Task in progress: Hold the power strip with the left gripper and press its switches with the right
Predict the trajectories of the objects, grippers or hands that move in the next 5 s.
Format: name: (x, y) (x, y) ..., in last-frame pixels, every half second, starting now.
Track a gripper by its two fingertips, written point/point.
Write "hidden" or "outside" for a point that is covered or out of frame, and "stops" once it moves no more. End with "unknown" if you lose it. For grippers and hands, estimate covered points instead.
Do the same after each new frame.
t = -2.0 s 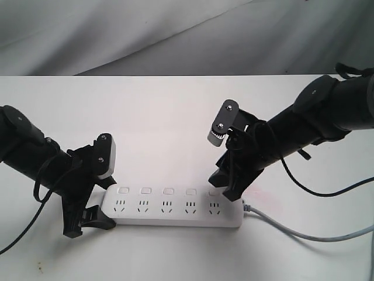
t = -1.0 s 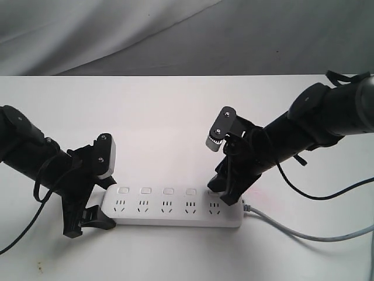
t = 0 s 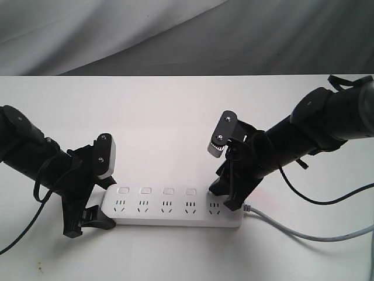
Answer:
robot's right gripper: (214, 196)/(220, 180) (213, 147)/(222, 129) (286, 92)/(295, 82) (328, 104)/(328, 104) (342, 104)/(342, 104) outside outside outside outside stops

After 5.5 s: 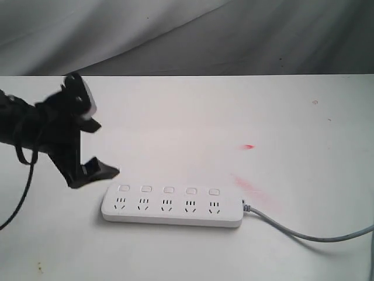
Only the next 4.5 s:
robot's left gripper: (103, 137)/(118, 183) outside/(46, 68) outside/(15, 50) (4, 44)/(4, 44) outside outside outside outside outside outside

